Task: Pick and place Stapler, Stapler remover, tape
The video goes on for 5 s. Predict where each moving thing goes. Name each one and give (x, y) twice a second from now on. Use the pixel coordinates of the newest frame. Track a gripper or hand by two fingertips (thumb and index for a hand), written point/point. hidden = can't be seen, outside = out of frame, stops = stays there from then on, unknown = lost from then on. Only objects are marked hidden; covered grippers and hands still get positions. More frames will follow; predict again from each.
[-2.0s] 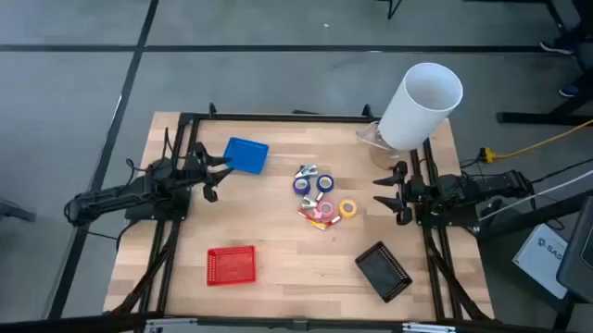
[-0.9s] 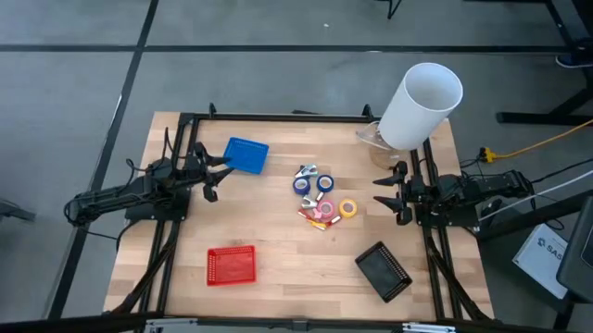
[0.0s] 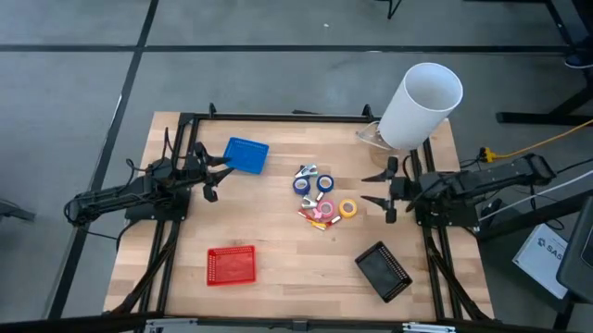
blue tape roll: (325, 183) (325, 183) hidden hidden hidden hidden hidden (335, 186) (351, 228) (367, 263) hidden
robot's right gripper: (360, 196)/(361, 180) (330, 194)/(331, 178) (320, 190)/(318, 176) (327, 191)/(325, 181) (331, 195)/(328, 186) (332, 188)/(331, 187) (332, 185)/(332, 183) (335, 193)/(335, 191) (353, 238)/(353, 235) (373, 268)/(372, 266) (378, 275)/(378, 272)

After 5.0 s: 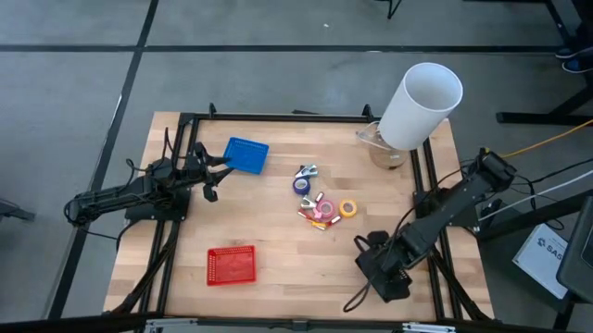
yellow tape roll: (347, 208) (347, 208) (347, 208) hidden hidden hidden hidden hidden hidden (359, 208) (357, 222)
robot's right gripper: (378, 275)/(378, 272) (376, 271)/(376, 269) (376, 272)/(375, 264) (376, 284)/(374, 276) (348, 255)/(347, 247) (344, 223)/(345, 216) (348, 217)/(348, 210) (350, 214)/(350, 212) (351, 214)/(351, 212) (357, 215)/(357, 213) (355, 231)/(356, 229)

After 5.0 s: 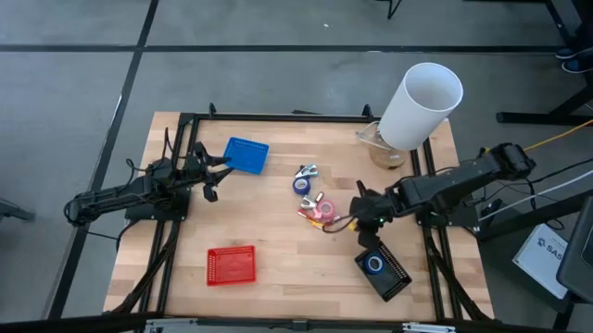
blue tape roll: (374, 264) (374, 264) hidden (374, 264) (376, 262) (378, 260) (380, 260) (382, 262) (385, 264) stops
yellow tape roll: (357, 222) (359, 249) (365, 277) (378, 291) hidden hidden hidden hidden hidden hidden hidden
black plastic basket: (384, 271) (384, 271) (384, 271) (384, 271) (385, 268) (386, 266) (387, 265) (389, 267) (390, 268) (392, 267) (396, 267)
robot's right gripper: (355, 231)/(356, 229) (360, 258)/(360, 256) (369, 287)/(369, 285) (382, 302)/(382, 299) (391, 302)/(390, 299) (391, 296)/(390, 293) (392, 284)/(391, 281) (394, 286)/(394, 283) (398, 288)/(397, 284) (399, 287)/(398, 283) (404, 290)/(403, 278)

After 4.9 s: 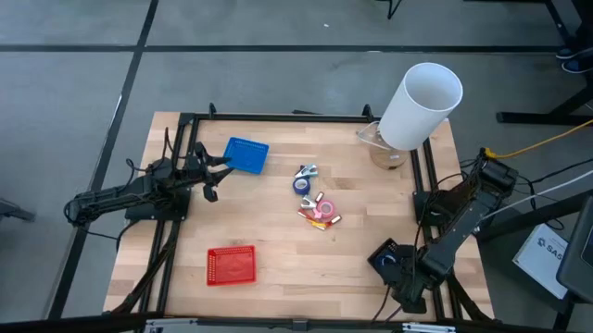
robot's right gripper: (404, 289)/(403, 279) (392, 277)/(391, 265) (389, 274)/(389, 263) (387, 272)/(387, 262) (386, 268)/(386, 265) (385, 261)/(385, 261) (379, 266)/(379, 265) (354, 264)/(354, 264) (326, 237)/(326, 236) (312, 206)/(312, 205) (304, 187)/(305, 180)

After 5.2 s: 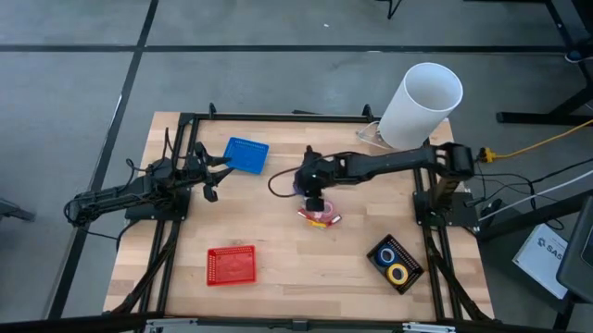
hand on the right: outside outside outside outside outside (513, 4)/(507, 8) (467, 18)/(461, 26) (422, 33)/(415, 43) (385, 44)/(378, 57) outside outside

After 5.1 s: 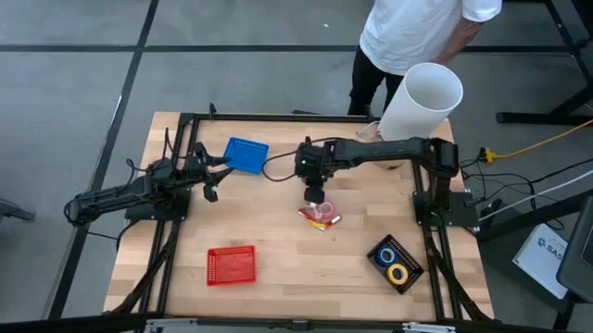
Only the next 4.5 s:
indigo tape roll: hidden (311, 183) (314, 191) (327, 208) (352, 229) hidden hidden hidden hidden hidden
robot's right gripper: (307, 184)/(308, 182) (309, 188)/(310, 186) (312, 200)/(312, 197) (329, 217)/(329, 214) (354, 238)/(354, 236) (373, 251)/(373, 248) (386, 264)/(386, 261) (390, 267)/(390, 265) stops

